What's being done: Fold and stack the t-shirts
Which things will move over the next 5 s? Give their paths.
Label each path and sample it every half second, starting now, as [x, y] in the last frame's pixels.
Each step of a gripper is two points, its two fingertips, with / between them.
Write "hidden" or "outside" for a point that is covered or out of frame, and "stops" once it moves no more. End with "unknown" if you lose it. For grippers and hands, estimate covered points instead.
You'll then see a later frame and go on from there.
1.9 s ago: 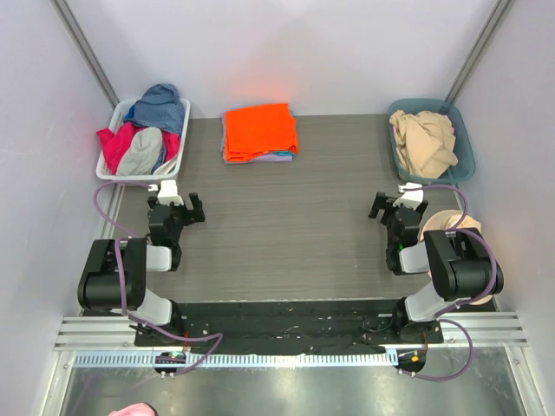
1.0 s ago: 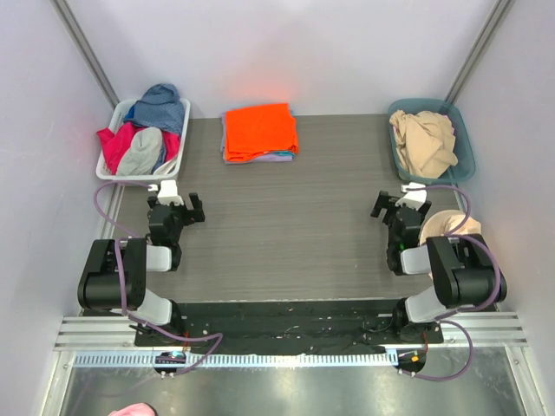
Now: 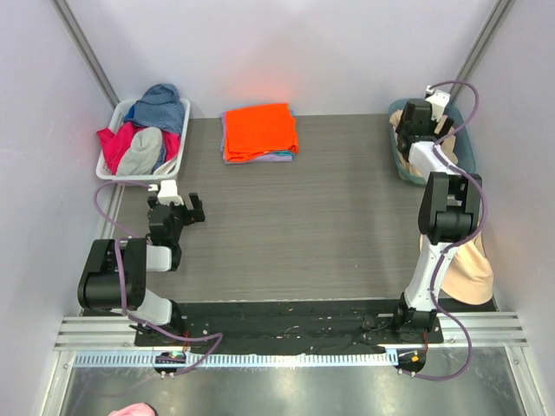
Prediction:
tan t-shirt: [423, 143] [423, 143] [424, 143] [423, 132] [371, 138] [292, 202] [293, 243] [294, 254] stops
robot's left gripper: [172, 203]/[200, 201] [172, 203]/[200, 201] [163, 194]/[192, 189] [166, 181]/[195, 174] [182, 183]/[208, 175] [177, 196]/[204, 188] [201, 228]/[220, 215] [210, 244]/[227, 234] [211, 268]/[228, 258] [228, 261]/[238, 257] [234, 262]/[234, 262]
robot's right gripper: [412, 127]/[438, 138] [423, 150]/[428, 153] [431, 146]/[433, 147] [454, 107]/[456, 109] [376, 81]/[379, 82] [334, 183]/[336, 182] [334, 231]/[337, 231] [336, 236]/[338, 236] [336, 237]/[338, 237] [336, 238]/[339, 238] [338, 242]/[340, 242]

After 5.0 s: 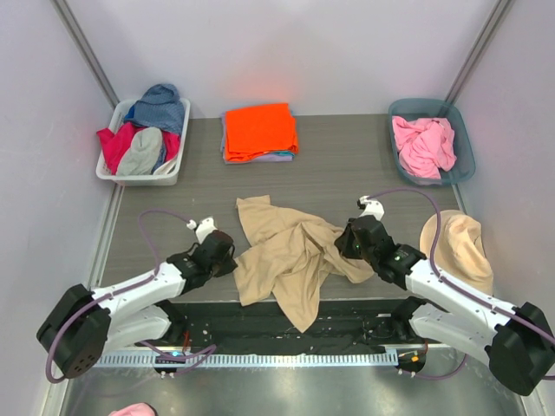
tan t-shirt: [296, 255] [298, 251] [291, 248] [290, 252] [290, 252] [290, 252] [286, 246] [278, 243] [265, 245] [251, 248] [256, 242]
robot's left gripper: [233, 262]/[233, 262] [222, 202]/[223, 202] [210, 202]/[210, 202] [207, 202]/[207, 202] [206, 202]/[206, 202] [206, 207]/[206, 206] [201, 197]/[202, 197] [179, 165]/[179, 165] [145, 162]/[145, 162] [105, 181]/[106, 181] [242, 112]/[243, 112]
robot's right gripper: [338, 242]/[341, 242] [345, 242]/[347, 242] [350, 237]/[356, 237] [348, 229]/[370, 233] [340, 247]/[358, 252] [349, 265]/[349, 265] [352, 238]/[352, 238] [371, 207]/[371, 207] [385, 199]/[385, 199] [362, 233]/[362, 233] [344, 252]/[344, 252]

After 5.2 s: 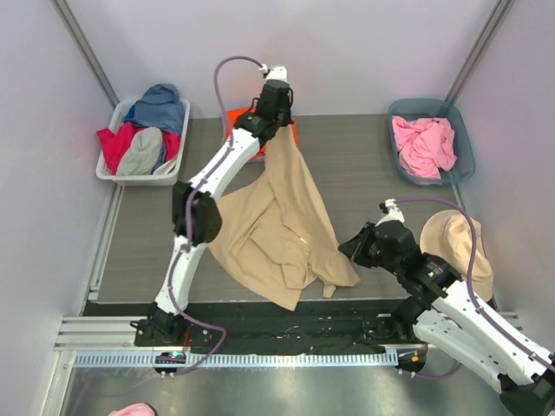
tan t-shirt: [279, 230] [285, 225] [285, 225] [285, 224] [285, 224] [285, 222] [269, 212] stops
robot's left gripper: [286, 113]/[286, 113] [247, 126]/[279, 123] [225, 227]/[255, 224] [218, 238]/[249, 234] [226, 242]/[239, 241] [229, 227]/[230, 227] [192, 182]/[215, 177] [191, 209]/[221, 199] [185, 230]/[216, 219] [182, 239]/[212, 227] [180, 241]/[210, 228]
robot's right gripper: [341, 248]/[341, 248] [344, 225]/[366, 233] [337, 224]/[361, 229] [341, 231]/[364, 236] [340, 232]/[363, 237] [340, 233]/[363, 238] [338, 234]/[362, 238] [323, 249]/[346, 249] [280, 241]/[298, 230] [278, 260]/[289, 246] [280, 260]/[288, 249]

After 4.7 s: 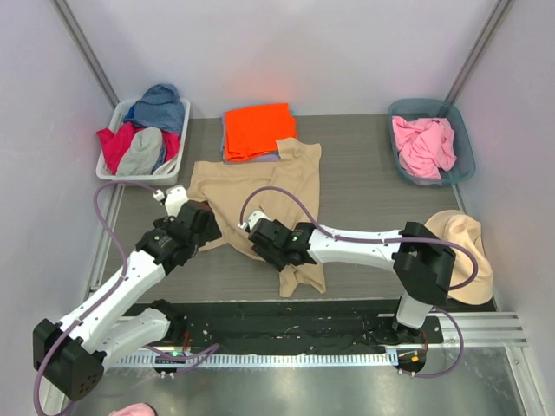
tan t-shirt: [266, 210] [266, 210] [267, 211] [268, 211] [276, 214] [277, 208] [277, 208] [277, 208] [277, 208] [277, 209] [283, 208]
robot's left gripper: [182, 240]/[212, 228] [180, 242]/[210, 229] [179, 243]/[209, 231] [179, 245]/[209, 232] [180, 246]/[210, 234] [189, 246]/[218, 237] [193, 251]/[215, 242] [197, 256]/[215, 246] [202, 249]/[206, 246] [202, 244]/[202, 244] [175, 220]/[175, 219]
robot's right gripper: [278, 259]/[289, 245] [282, 258]/[285, 252] [291, 247]/[291, 247] [340, 233]/[341, 233] [370, 222]/[370, 223] [368, 201]/[369, 201] [366, 203]/[366, 203] [367, 205]/[367, 205] [367, 207]/[368, 207] [370, 210]/[370, 210] [379, 208]/[380, 209]

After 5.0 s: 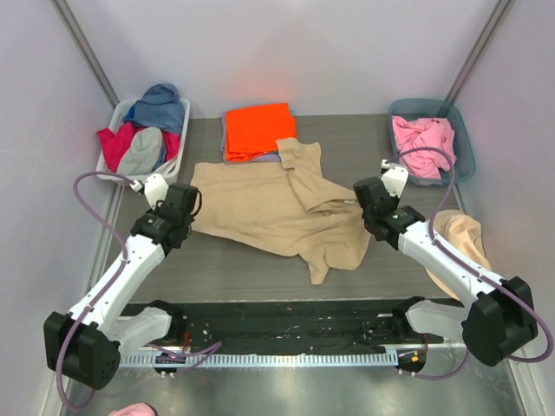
tan t-shirt: [283, 208] [287, 205] [288, 213] [293, 228] [275, 228] [276, 223] stops
robot's left gripper: [175, 220]/[175, 219] [161, 207]/[161, 207] [145, 206]/[145, 206] [145, 201]/[146, 201] [175, 165]/[175, 164] [181, 173]/[181, 172] [180, 182]/[181, 182] [181, 184]/[182, 184] stops
robot's right gripper: [379, 208]/[380, 209] [387, 198]/[388, 198] [403, 192]/[403, 192] [398, 197]/[398, 197] [367, 181]/[384, 186] [369, 182]/[392, 191] [344, 240]/[364, 248] [331, 253]/[350, 259] [329, 265]/[347, 270] [326, 261]/[342, 266] [330, 262]/[337, 264]

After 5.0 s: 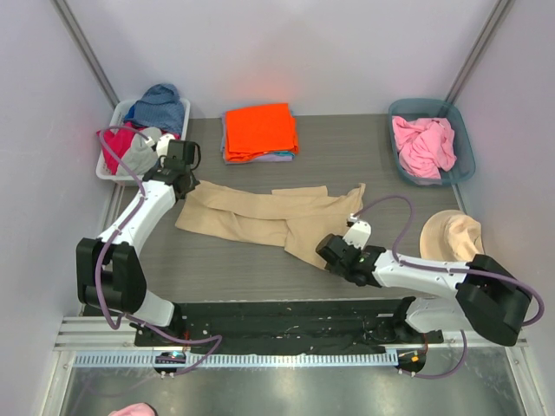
tan t-shirt: [277, 220] [277, 220] [269, 216] [286, 214] [276, 234] [273, 248] [272, 257] [272, 257] [272, 257] [285, 242] [287, 236]
robot's left gripper: [183, 186]/[184, 186] [182, 187]/[183, 187] [169, 173]/[170, 173] [151, 164]/[151, 164] [151, 209]/[152, 208] [162, 207]/[163, 207] [171, 211]/[171, 210] [176, 215]/[177, 215] stops
robot's right gripper: [331, 262]/[337, 264] [341, 267]/[341, 267] [360, 215]/[360, 215] [386, 155]/[386, 155] [394, 176]/[394, 176] [358, 138]/[358, 138] [349, 178]/[349, 178] [336, 231]/[365, 231] [334, 248]/[348, 248] [345, 211]/[346, 211] [341, 191]/[367, 195]

